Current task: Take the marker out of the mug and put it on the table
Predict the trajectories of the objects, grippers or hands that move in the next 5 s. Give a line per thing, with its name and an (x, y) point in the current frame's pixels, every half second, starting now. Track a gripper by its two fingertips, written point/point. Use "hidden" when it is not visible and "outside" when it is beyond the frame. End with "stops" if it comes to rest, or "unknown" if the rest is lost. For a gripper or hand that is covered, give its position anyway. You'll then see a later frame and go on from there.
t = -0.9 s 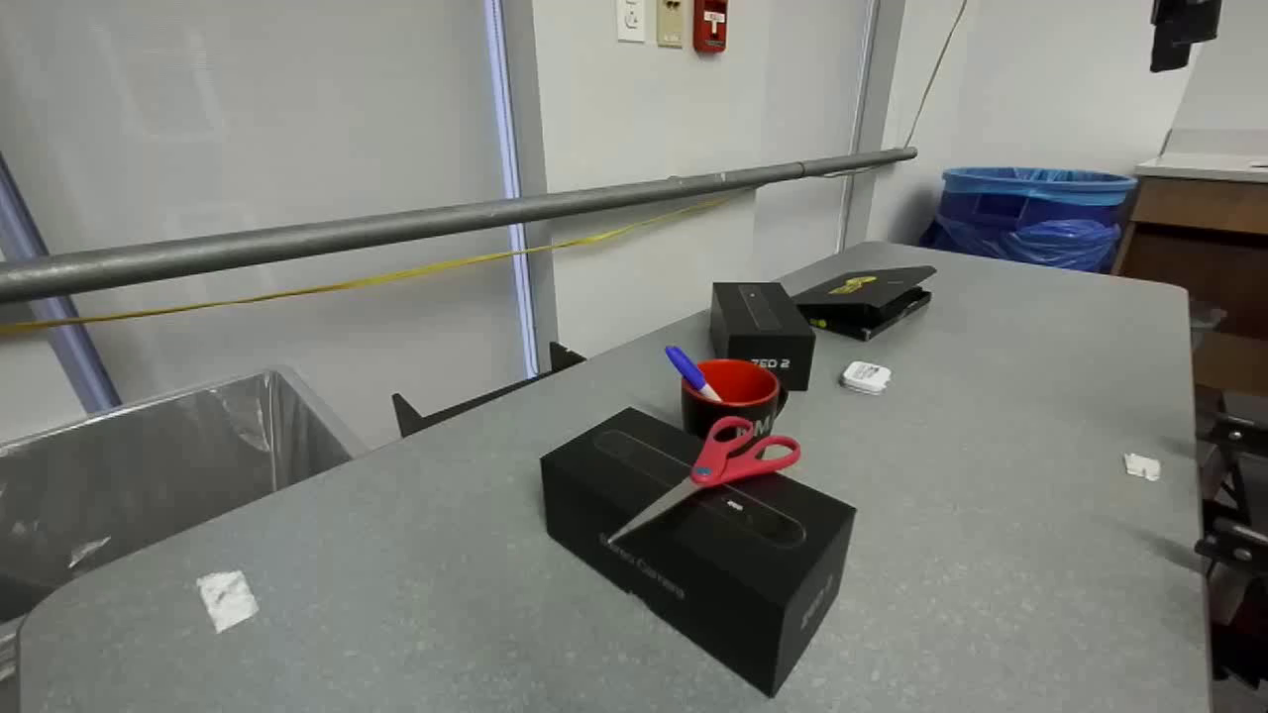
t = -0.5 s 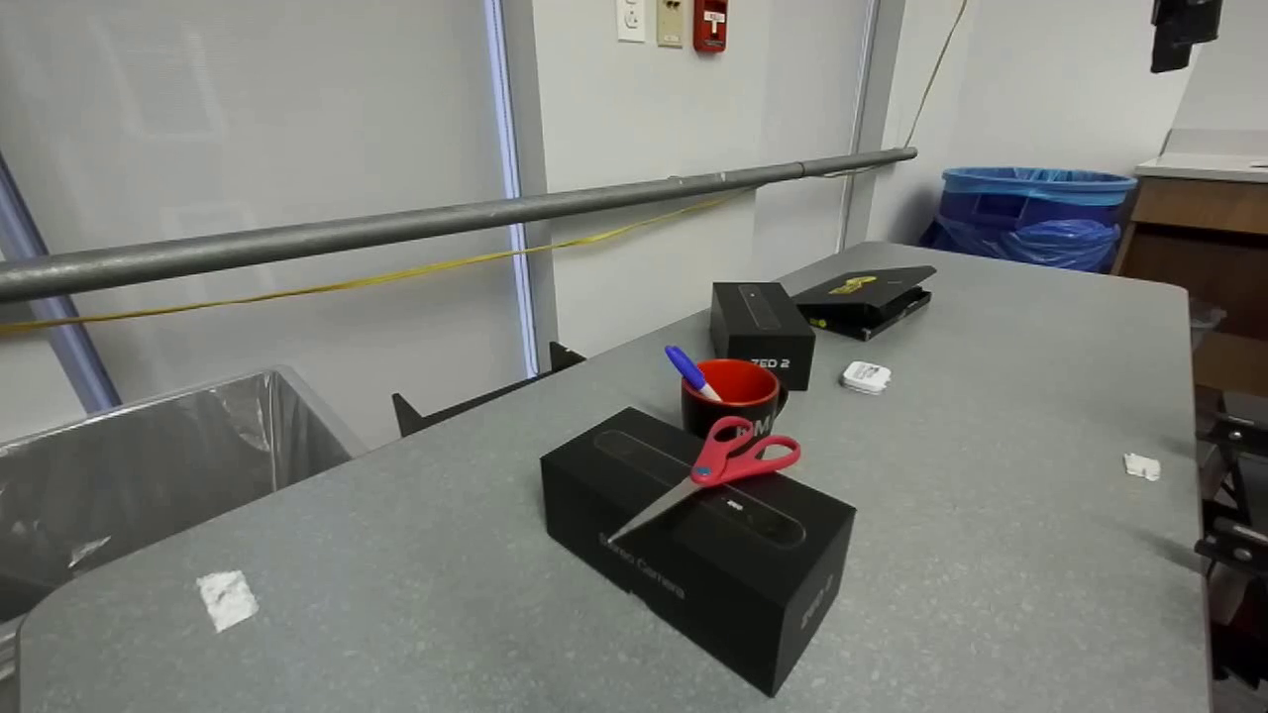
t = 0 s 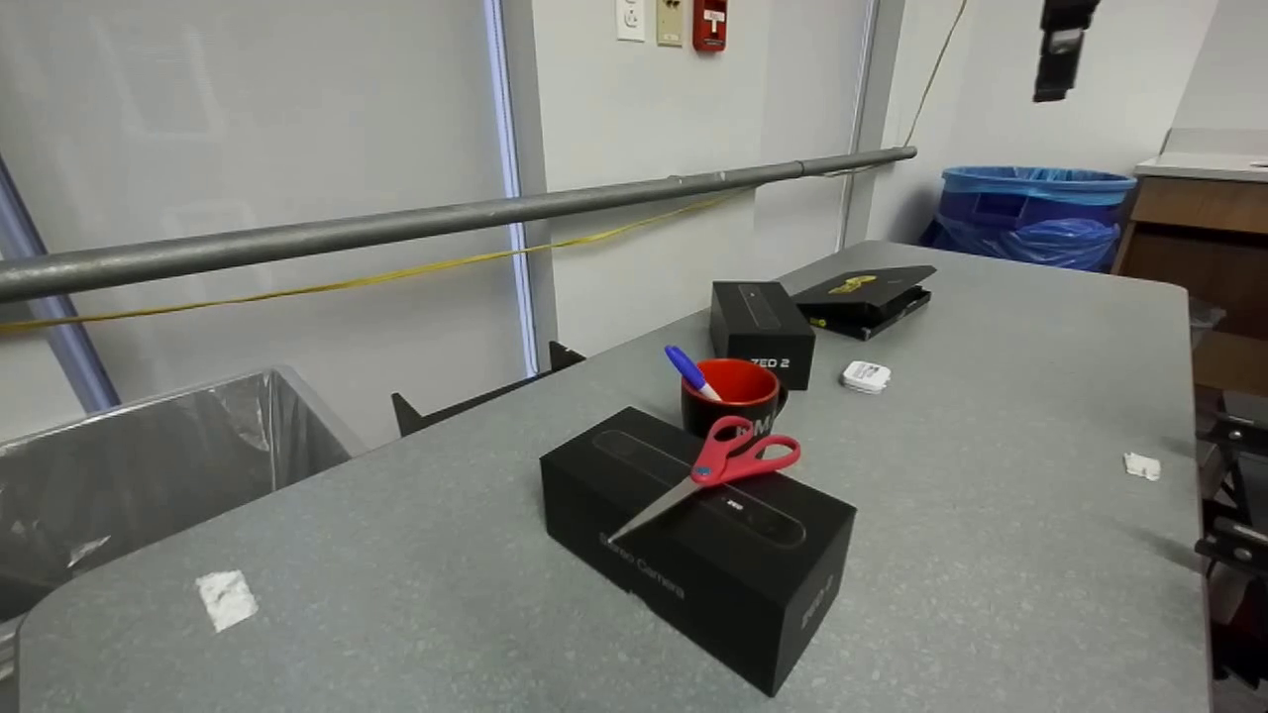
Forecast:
white marker with blue cap: (707, 388) (707, 388) (707, 388) (707, 388) (707, 388) (707, 388) (707, 388) (707, 388) (708, 389) (708, 389) (709, 360)
gripper: (1055, 95)/(1060, 87) (913, 145)/(899, 151) (913, 143)/(899, 149) (796, 219)/(789, 244) (742, 264)/(731, 296) (743, 274)/(732, 307) (730, 323)/(719, 360) (700, 338)/(686, 376) (684, 360)/(673, 387) (677, 370)/(674, 376) (672, 343)/(669, 349)

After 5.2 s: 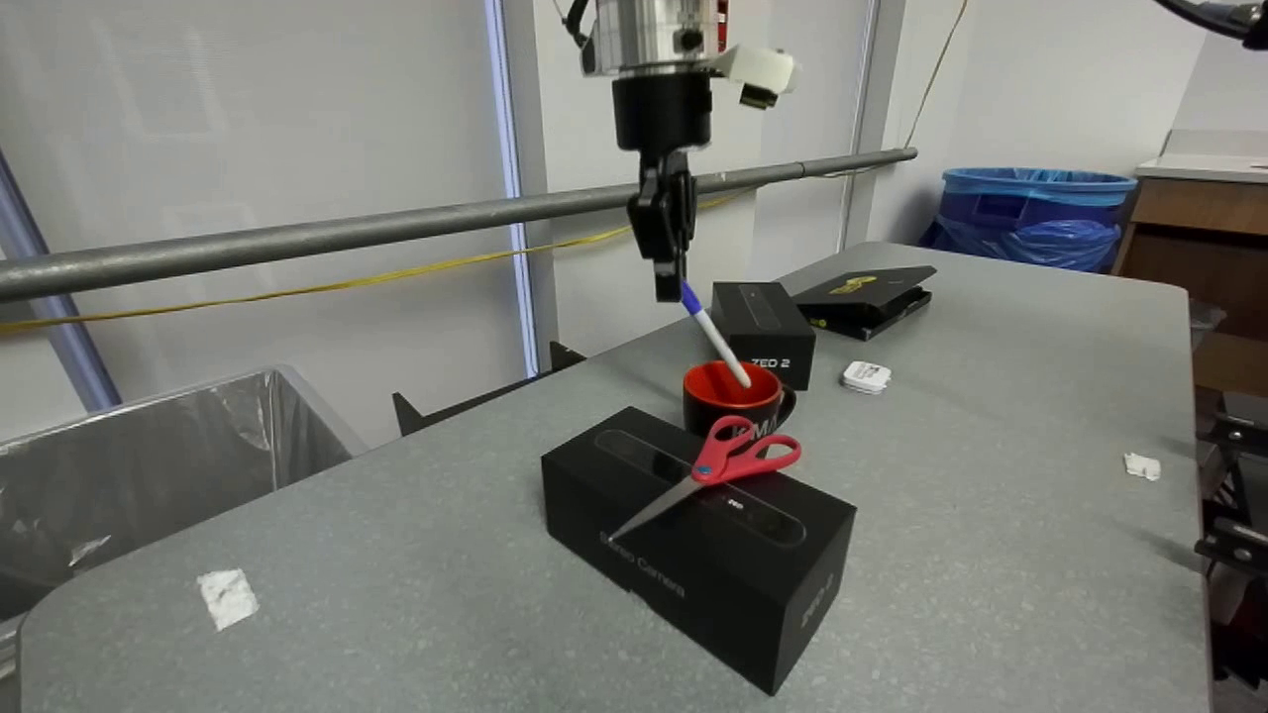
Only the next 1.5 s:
white marker with blue cap: (713, 333) (817, 288) (923, 428) (957, 456)
gripper: (674, 292)/(670, 297) (769, 247)/(767, 251) (864, 398)/(862, 405) (914, 412)/(908, 426)

